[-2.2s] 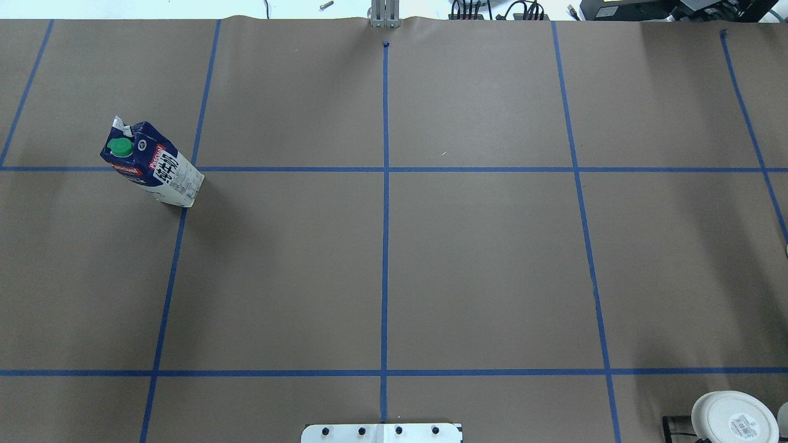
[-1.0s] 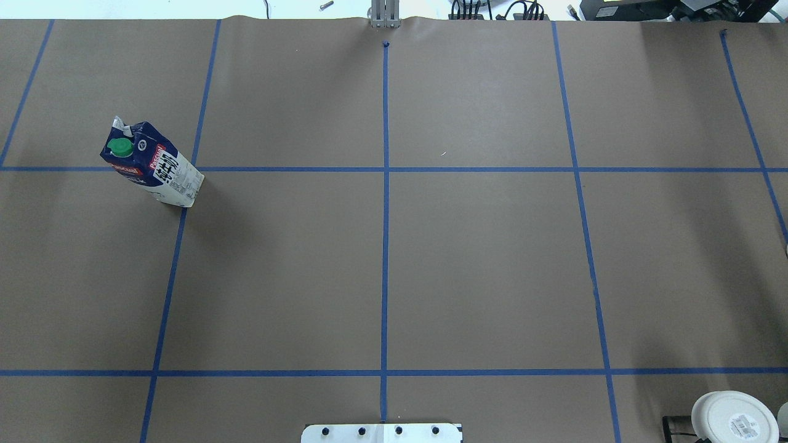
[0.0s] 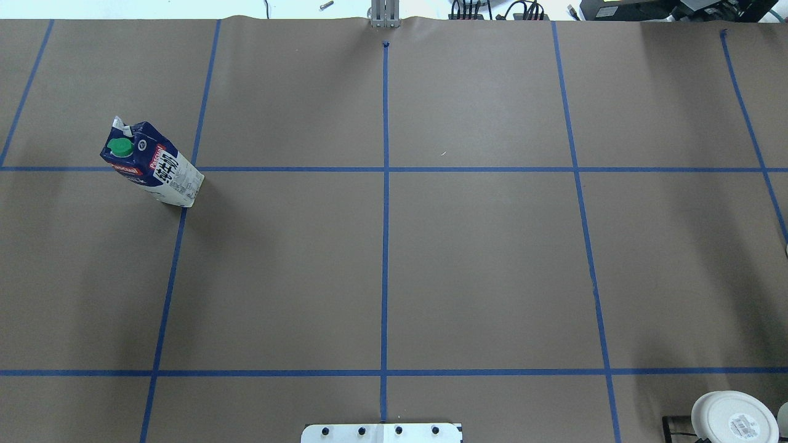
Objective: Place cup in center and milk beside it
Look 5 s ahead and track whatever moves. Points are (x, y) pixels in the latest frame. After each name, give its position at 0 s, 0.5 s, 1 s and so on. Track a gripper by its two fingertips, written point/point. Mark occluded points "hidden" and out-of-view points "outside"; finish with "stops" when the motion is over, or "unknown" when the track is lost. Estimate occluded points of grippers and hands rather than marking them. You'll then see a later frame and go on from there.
white mug: hidden hidden hidden hidden (774, 208) (701, 137) (552, 153) (436, 218) (381, 231) (380, 237) (382, 239)
robot's right gripper: outside outside outside outside outside (692, 134)/(693, 134) (529, 141)/(532, 141) (417, 212)/(420, 212) (363, 233)/(366, 233) (361, 234)/(363, 234) (341, 214)/(372, 215)

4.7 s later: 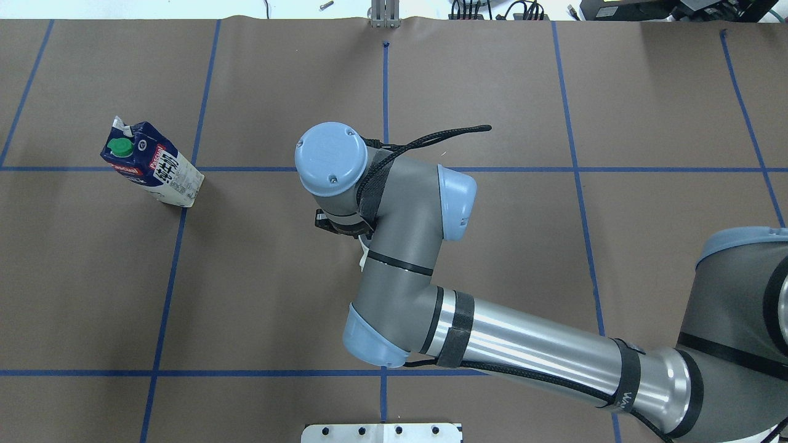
blue and white milk carton: (154, 164) (154, 164) (154, 164) (154, 164) (154, 164) (154, 164) (154, 164) (161, 167) (175, 168) (224, 175) (290, 208)
robot's left gripper: outside outside outside outside (24, 73)/(65, 92) (107, 114)/(154, 131) (114, 131)/(161, 147) (138, 151)/(172, 163) (149, 151)/(174, 159) (188, 146)/(212, 149) (271, 185)/(296, 184)
robot's right gripper: (359, 233)/(367, 234) (331, 184)/(379, 188) (421, 86)/(476, 88) (612, 69)/(665, 54) (786, 107)/outside outside outside stops

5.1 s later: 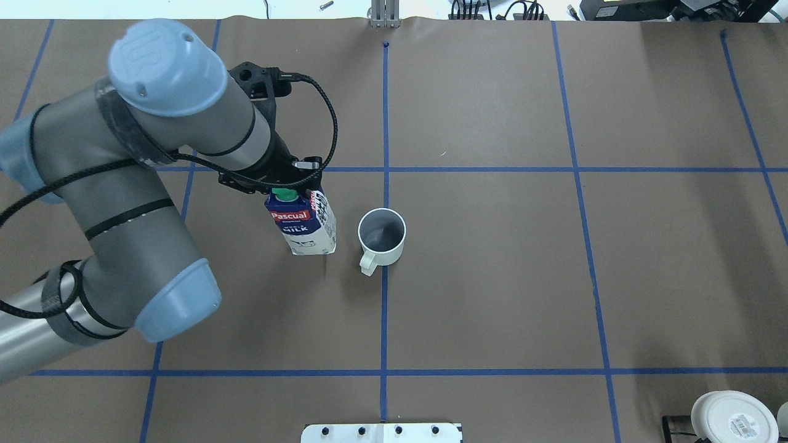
blue and white milk carton: (303, 217) (329, 236) stops
robot's left gripper: (282, 193)/(307, 192) (314, 218)/(339, 217) (310, 210)/(344, 209) (270, 177)/(326, 184) (139, 107)/(192, 129) outside outside outside outside outside outside

